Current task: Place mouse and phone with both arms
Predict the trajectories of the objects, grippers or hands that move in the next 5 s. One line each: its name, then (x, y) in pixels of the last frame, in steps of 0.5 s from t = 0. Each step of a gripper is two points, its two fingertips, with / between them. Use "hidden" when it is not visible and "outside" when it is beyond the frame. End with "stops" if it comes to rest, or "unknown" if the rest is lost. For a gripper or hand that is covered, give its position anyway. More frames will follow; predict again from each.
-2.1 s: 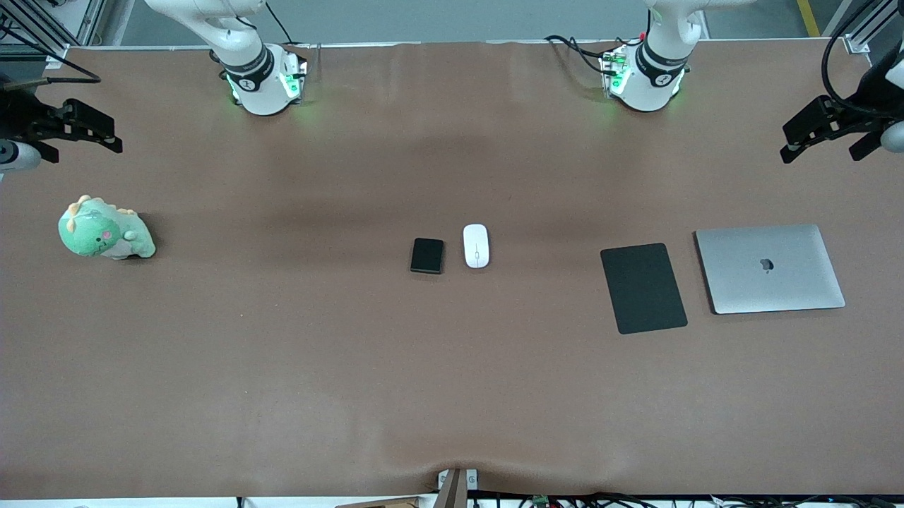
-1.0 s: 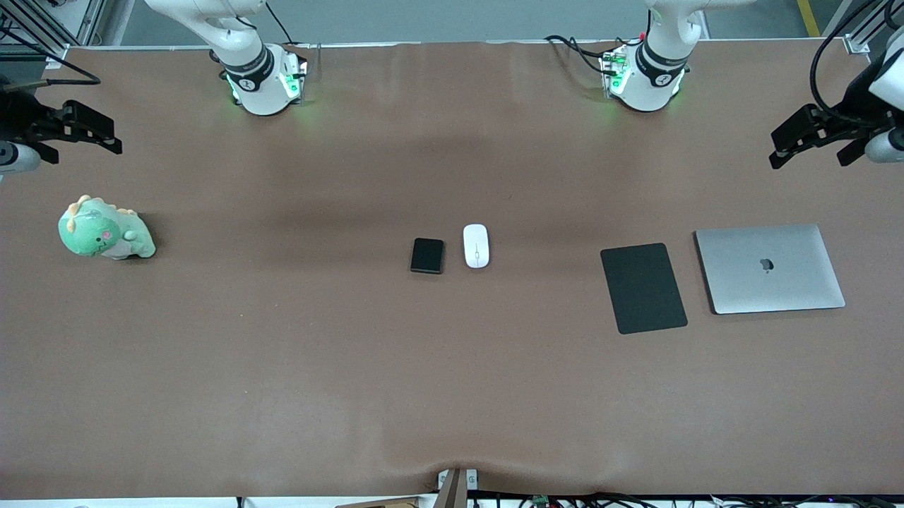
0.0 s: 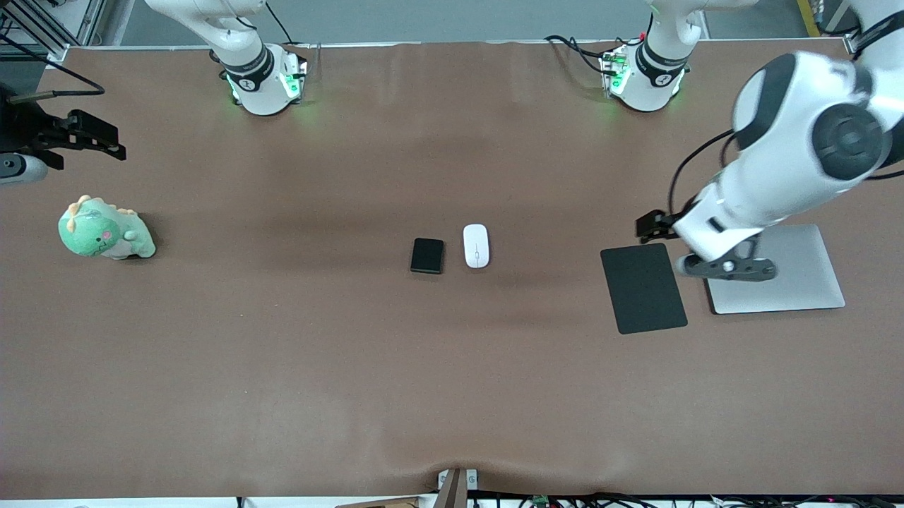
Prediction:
white computer mouse: (476, 246) (476, 246) (476, 246) (476, 246) hidden hidden hidden hidden hidden hidden (640, 308)
robot's left gripper: (645, 238)/(696, 242) (581, 258)/(624, 261) (525, 250)/(564, 250) (503, 253)/(541, 253) (471, 256)/(507, 256) (462, 251)/(499, 251) (457, 246)/(493, 245) (464, 248)/(492, 247) (469, 256)/(492, 255) (534, 295)/(561, 292) (627, 317)/(654, 316)
robot's right gripper: (66, 164)/(123, 154) (67, 165)/(124, 156) (67, 165)/(125, 156) (68, 165)/(126, 156) (75, 171)/(131, 161) (79, 177)/(134, 167) (89, 189)/(141, 181) (99, 196)/(149, 188) (143, 197)/(190, 185) (168, 204)/(212, 194) (201, 208)/(246, 202)

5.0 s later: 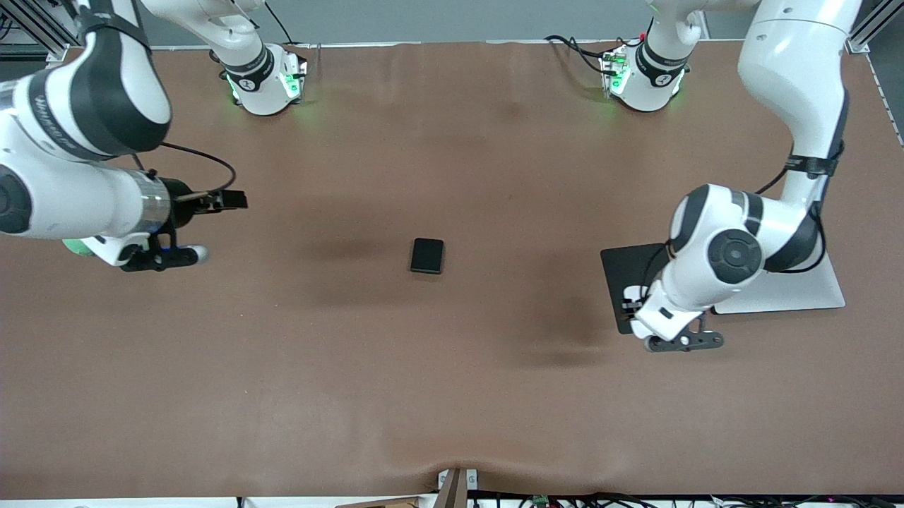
white computer mouse: (638, 308) (678, 305) (677, 301) (662, 296) (649, 292) stops
small black phone: (427, 255) (427, 255) (427, 255) (427, 255) (427, 255) (427, 255) (427, 255) (427, 255) (425, 255) (421, 255) (391, 251)
robot's left gripper: (625, 317)/(652, 315) (670, 314)/(696, 311) (668, 310)/(693, 307) (650, 303)/(674, 300) (639, 298)/(662, 295) (635, 295)/(658, 292) (633, 301)/(669, 297) (663, 331)/(703, 324) (694, 341)/(739, 333) (718, 335)/(767, 326) (745, 289)/(802, 279)
robot's right gripper: (199, 207)/(244, 201) (261, 224)/(305, 221) (300, 231)/(343, 229) (350, 237)/(391, 236) (382, 243)/(421, 244) (397, 252)/(434, 252) (406, 255)/(442, 258) (411, 254)/(446, 258) (417, 254)/(446, 257) (411, 253)/(440, 256) (376, 248)/(406, 254)

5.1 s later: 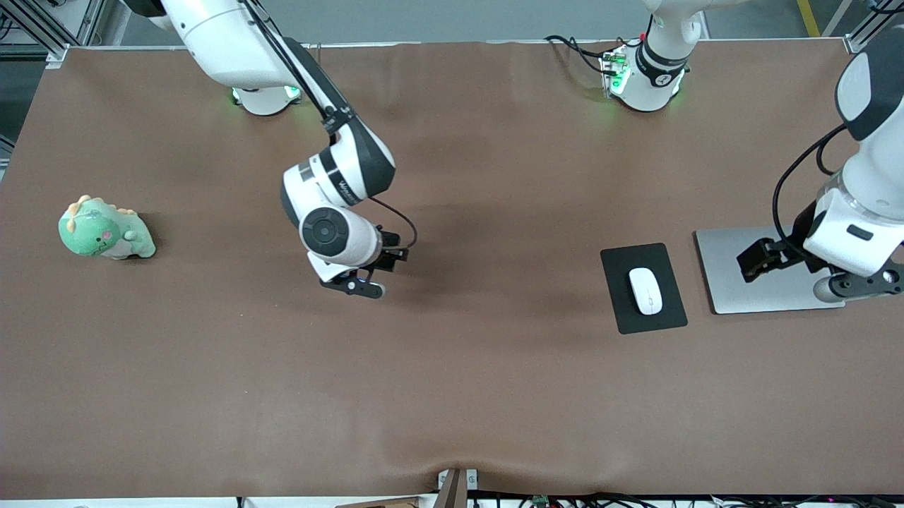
small black phone: (381, 250) (316, 244) (275, 234) (236, 229) (211, 234) (202, 239) (210, 241) stops
robot's left gripper: (748, 278)/(807, 269) (745, 237)/(805, 228) (754, 201)/(815, 195) (762, 187)/(824, 182) (761, 185)/(822, 181) (759, 186)/(820, 182) (758, 187)/(819, 182) (755, 176)/(818, 173) (761, 162)/(825, 160) (769, 164)/(832, 161) (777, 165)/(839, 161)
robot's right gripper: (366, 246)/(397, 253) (301, 241)/(333, 246) (257, 231)/(289, 236) (220, 228)/(251, 229) (192, 233)/(221, 233) (188, 241)/(216, 240) (191, 242)/(224, 240) (172, 246)/(207, 242) (144, 238)/(181, 233) (98, 224)/(142, 217) (84, 200)/(134, 188)

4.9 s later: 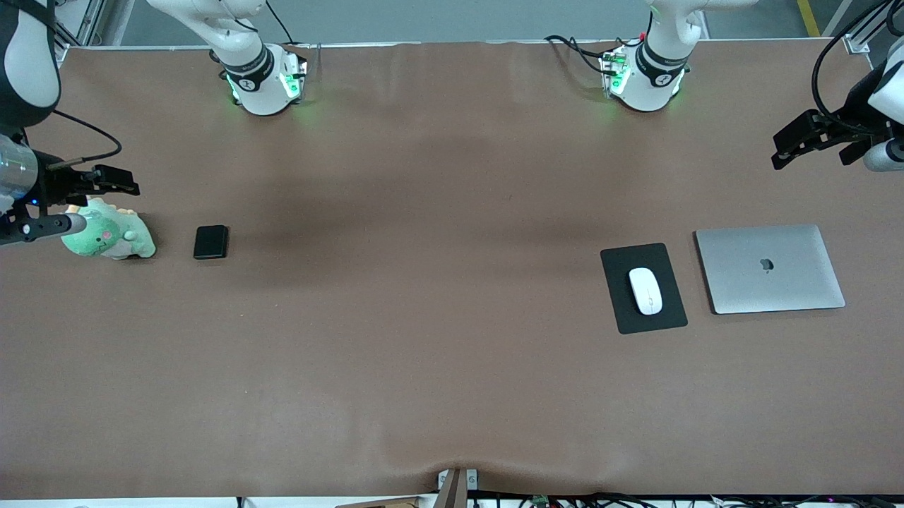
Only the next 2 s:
robot's right gripper: (88, 201)/(136, 190) (48, 187)/(102, 176) (38, 168)/(94, 155) (29, 157)/(86, 144) (44, 144)/(101, 136)

